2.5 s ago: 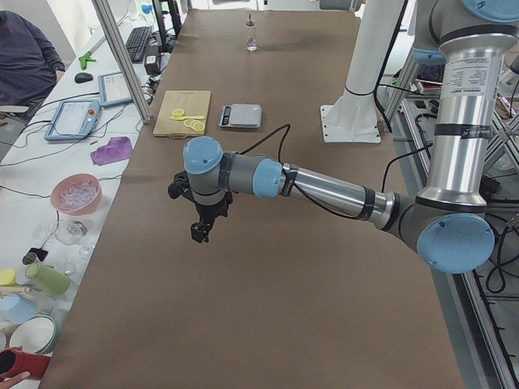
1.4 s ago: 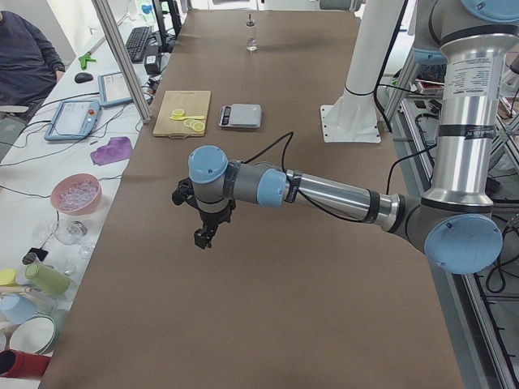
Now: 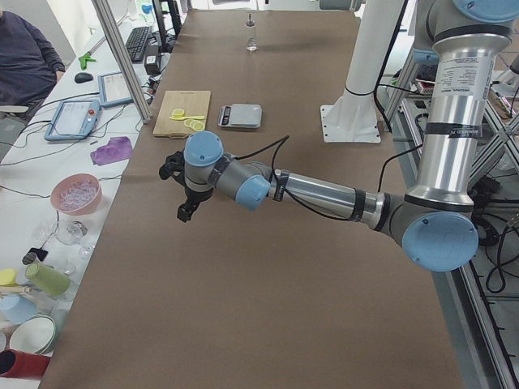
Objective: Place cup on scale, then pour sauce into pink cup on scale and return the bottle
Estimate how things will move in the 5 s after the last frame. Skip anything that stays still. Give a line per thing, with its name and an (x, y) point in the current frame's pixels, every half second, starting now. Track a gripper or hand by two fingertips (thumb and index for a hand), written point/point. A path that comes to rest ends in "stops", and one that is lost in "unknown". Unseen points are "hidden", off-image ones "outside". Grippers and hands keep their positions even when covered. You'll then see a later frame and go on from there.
pink plastic cup: hidden (208, 176) (208, 176) (208, 176) (208, 176) (208, 176) (209, 173) (212, 157) (214, 142) (222, 128) (233, 116)
robot's left gripper: (188, 218)/(206, 197) (194, 193)/(206, 172) (191, 181)/(200, 164) (190, 178)/(197, 164) (193, 182)/(201, 168) (196, 184)/(203, 172) (202, 183)/(207, 174) (205, 176)/(206, 176) (207, 152)/(208, 152) (227, 120)/(228, 119) (240, 104)/(240, 104)

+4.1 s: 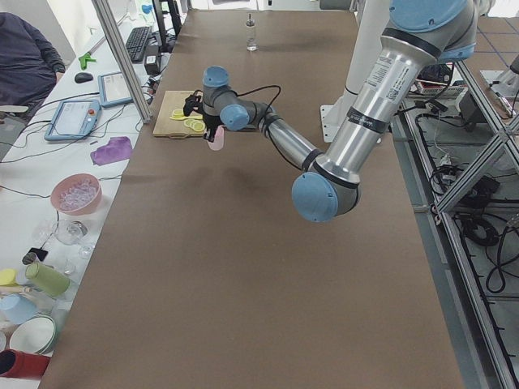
pink plastic cup: (215, 138) (225, 125) (236, 112) (243, 103) (243, 104) (243, 104) (242, 105) (242, 105) hidden hidden (242, 105)
robot's left gripper: (211, 143)/(211, 142) (233, 114)/(233, 113) (241, 103)/(241, 103) (242, 105)/(242, 105) (241, 107)/(242, 106) (241, 106)/(241, 105) (239, 106)/(241, 95) (226, 110)/(231, 96) (203, 136)/(215, 123) (182, 190)/(199, 173) (187, 252)/(201, 229)
robot's right gripper: (272, 8)/(271, 2) (272, 8)/(271, 2) (272, 8)/(271, 2) (272, 8)/(271, 2) (272, 8)/(271, 2) (272, 8)/(271, 2) (272, 8)/(271, 2) (270, 7)/(270, 1) (268, 8)/(267, 2) (268, 13)/(268, 8) (269, 19)/(270, 13)

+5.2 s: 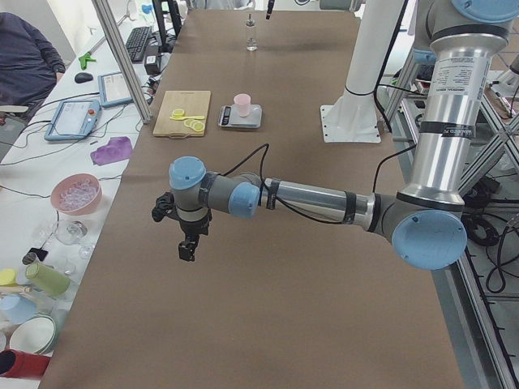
robot's right gripper: (269, 21)/(270, 15) (269, 24)/(270, 17) (266, 33)/(268, 26) (265, 37)/(267, 29) (266, 39)/(266, 32) (265, 42)/(265, 33) (264, 43)/(263, 35) (260, 45)/(260, 36) (258, 48)/(257, 39) stops

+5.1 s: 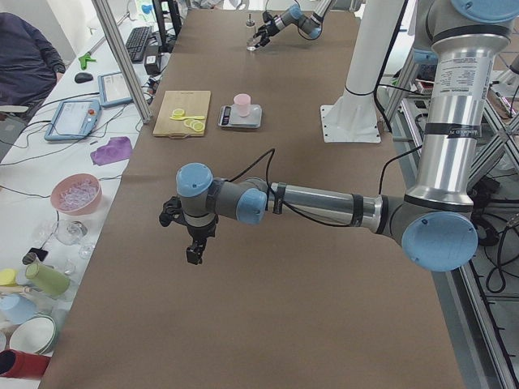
clear glass sauce bottle: (251, 35) (251, 35) (251, 35) (251, 35) (251, 35) (251, 34) (249, 33) (246, 34) (242, 34) (237, 36) (235, 42)
robot's left gripper: (199, 262)/(211, 238) (199, 261)/(211, 237) (199, 261)/(211, 237) (199, 261)/(211, 237) (199, 261)/(211, 237) (199, 261)/(211, 237) (199, 261)/(211, 237) (210, 268)/(221, 243) (235, 281)/(244, 254) (245, 286)/(252, 258) (246, 287)/(254, 260)
robot's right gripper: (256, 49)/(255, 40) (255, 47)/(254, 39) (253, 47)/(252, 39) (251, 47)/(250, 39) (250, 46)/(249, 40) (250, 46)/(249, 39) (250, 44)/(248, 39) (246, 46)/(245, 40) (242, 46)/(241, 39) (236, 48)/(236, 40) (235, 56)/(234, 46)

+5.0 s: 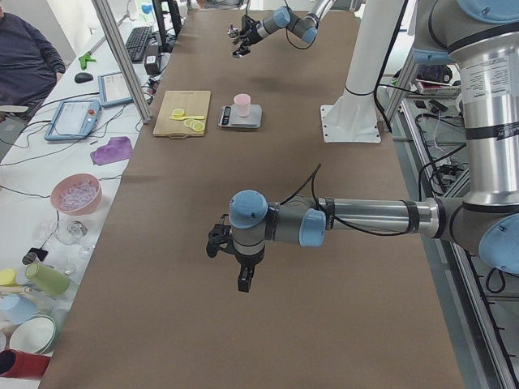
clear glass sauce bottle: (235, 41) (239, 49) (242, 53) (245, 56) (246, 59) (245, 63) (243, 67) stops
robot's left gripper: (246, 287)/(254, 260) (248, 289)/(255, 261) (250, 291)/(256, 263) (251, 293)/(258, 264) (252, 294)/(258, 266) (253, 296)/(259, 267) (254, 298)/(260, 270) (256, 302)/(261, 273) (258, 304)/(262, 275) (259, 308)/(263, 278) (260, 310)/(264, 281)
robot's right gripper: (234, 55)/(234, 45) (238, 63)/(238, 52) (243, 67)/(243, 55) (248, 69)/(247, 56) (249, 70)/(248, 57) (248, 71)/(247, 58) (247, 71)/(245, 58) (246, 70)/(244, 58) (247, 68)/(245, 56) (248, 70)/(246, 58) (247, 73)/(245, 61)

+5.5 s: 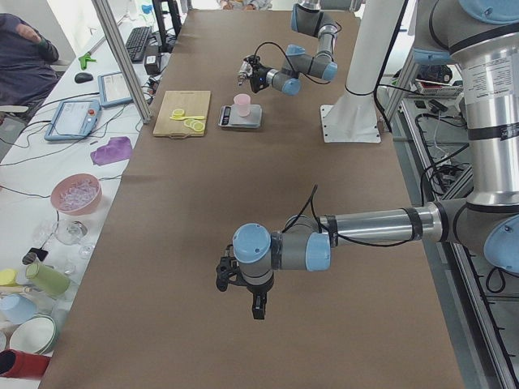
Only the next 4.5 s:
seated person's hand: (21, 24)/(16, 28) (18, 20)/(15, 18) (15, 16)/(13, 9) (13, 14)/(12, 4) (13, 15)/(11, 4) (12, 15)/(9, 5) (11, 16)/(8, 6) (10, 16)/(7, 8) stops

